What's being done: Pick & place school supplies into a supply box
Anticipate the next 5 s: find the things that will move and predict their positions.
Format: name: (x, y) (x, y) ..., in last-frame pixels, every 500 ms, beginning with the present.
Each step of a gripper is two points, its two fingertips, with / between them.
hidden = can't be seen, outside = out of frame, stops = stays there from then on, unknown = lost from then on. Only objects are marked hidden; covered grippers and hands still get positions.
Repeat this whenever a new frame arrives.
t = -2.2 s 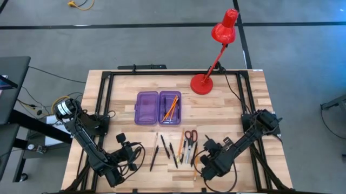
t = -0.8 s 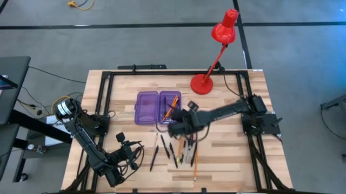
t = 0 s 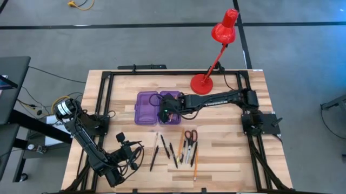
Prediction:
pale wooden pencil: (154, 147) (154, 147) (154, 147) (154, 147) (154, 147) (151, 148) (137, 151) (127, 157) stops
robot's left gripper: (142, 142)/(144, 145) (142, 142)/(144, 145) (142, 143)/(144, 146) (152, 141)/(154, 144) (156, 137)/(158, 140) (158, 139)/(159, 142) (155, 137)/(156, 141) (150, 151)/(151, 154) (154, 153)/(156, 157) (154, 152)/(157, 157) (154, 150)/(157, 155)
robot's right gripper: (166, 106)/(166, 106) (167, 108)/(168, 107) (165, 113)/(169, 109) (176, 132)/(179, 127) (185, 147)/(187, 142) (187, 151)/(189, 146) stops

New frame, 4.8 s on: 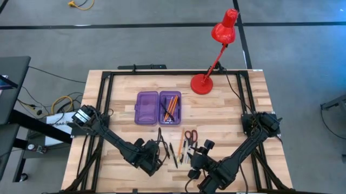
black pen: hidden hidden hidden hidden hidden (148, 140) (158, 130) hidden hidden (174, 113) (174, 113)
robot's left gripper: (153, 151)/(157, 155) (155, 153)/(159, 158) (151, 153)/(154, 158) (148, 154)/(149, 156) (146, 148)/(147, 149) (145, 141)/(145, 141) (157, 130)/(157, 130) (169, 113)/(170, 113) (170, 105)/(170, 105) stops

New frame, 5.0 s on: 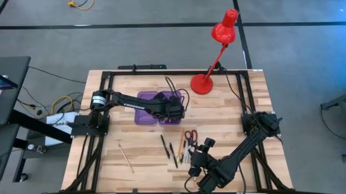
orange pencil: (196, 164) (196, 164) (196, 164) (196, 164) (196, 164) (196, 164) (196, 164) (197, 164) (200, 162) (203, 159) (201, 150)
red-handled scissors: (190, 145) (190, 145) (190, 145) (190, 145) (190, 145) (190, 145) (190, 145) (187, 144) (182, 143) stops
orange pencil: (181, 145) (181, 145) (181, 145) (181, 145) (181, 145) (181, 145) (181, 145) (178, 145) (173, 144) stops
black and silver pen: (183, 151) (183, 151) (183, 151) (183, 151) (183, 151) (183, 151) (183, 151) (181, 151) (177, 151) stops
black pen: (194, 154) (194, 154) (194, 154) (194, 154) (194, 154) (194, 154) (194, 154) (191, 156) (187, 158) (187, 158) hidden
robot's left gripper: (170, 103)/(173, 106) (165, 117)/(167, 121) (152, 146)/(153, 151) (145, 159)/(146, 165) (141, 162)/(142, 168) stops
robot's right gripper: (189, 150)/(191, 145) (188, 150)/(191, 145) (187, 160)/(190, 155) (193, 164)/(197, 161) (194, 165)/(198, 162) (193, 164)/(197, 162) (194, 166)/(198, 163) (196, 168)/(200, 165) (202, 167)/(202, 167) (209, 160)/(209, 160) (211, 153)/(211, 153)

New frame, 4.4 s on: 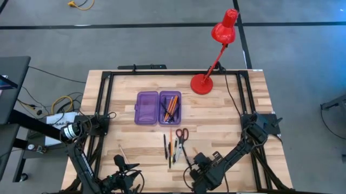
orange pencil: (204, 161) (201, 152) (198, 144) (196, 135) (169, 110) hidden hidden hidden hidden (171, 108) (171, 108)
robot's left gripper: (140, 164)/(141, 169) (140, 164)/(141, 169) (139, 164)/(141, 169) (139, 164)/(141, 170) (138, 162)/(139, 167) (135, 163)/(137, 169) (135, 163)/(136, 169) (135, 163)/(136, 169) (134, 163)/(135, 168) (122, 158)/(126, 163) (123, 158)/(126, 162)
robot's right gripper: (206, 162)/(206, 162) (212, 153)/(212, 153) (206, 146)/(206, 146) (194, 134)/(194, 134) (172, 114)/(172, 114) (169, 105)/(169, 105) (167, 108)/(168, 107) (166, 108)/(171, 105) (167, 109)/(171, 106) (167, 116)/(171, 112) (182, 139)/(185, 134)

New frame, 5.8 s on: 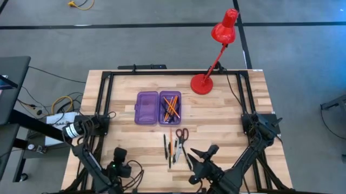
pale wooden pencil: (126, 158) (126, 158) (126, 158) (126, 158) (126, 158) hidden hidden hidden hidden (139, 152) (146, 140)
robot's left gripper: (123, 156)/(121, 161) (125, 152)/(122, 156) (125, 153)/(124, 155) (126, 153)/(126, 154) (129, 153)/(128, 154) (140, 157)/(140, 158) (141, 158)/(140, 160) (143, 155)/(143, 156) (145, 152)/(145, 152) (141, 150)/(141, 150) (146, 141)/(146, 141)

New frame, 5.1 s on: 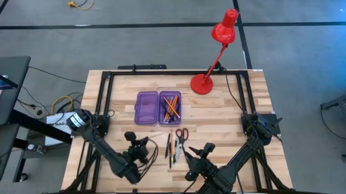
pale wooden pencil: (148, 138) (168, 109) (169, 101) (177, 98) (187, 95) (191, 94) stops
robot's left gripper: (148, 137)/(148, 137) (155, 118)/(155, 118) (157, 119)/(157, 119) (155, 133)/(155, 133) (141, 158)/(141, 158) (136, 157)/(137, 161) (132, 153)/(132, 157) (128, 145)/(129, 149) (128, 142)/(129, 145) stops
robot's right gripper: (186, 151)/(189, 147) (186, 152)/(189, 147) (188, 153)/(190, 149) (188, 144)/(191, 140) (188, 126)/(192, 121) (181, 124)/(183, 117) (184, 110)/(184, 105) (185, 97)/(185, 92) (188, 90)/(188, 87) (186, 89)/(186, 85) (187, 92)/(187, 89)

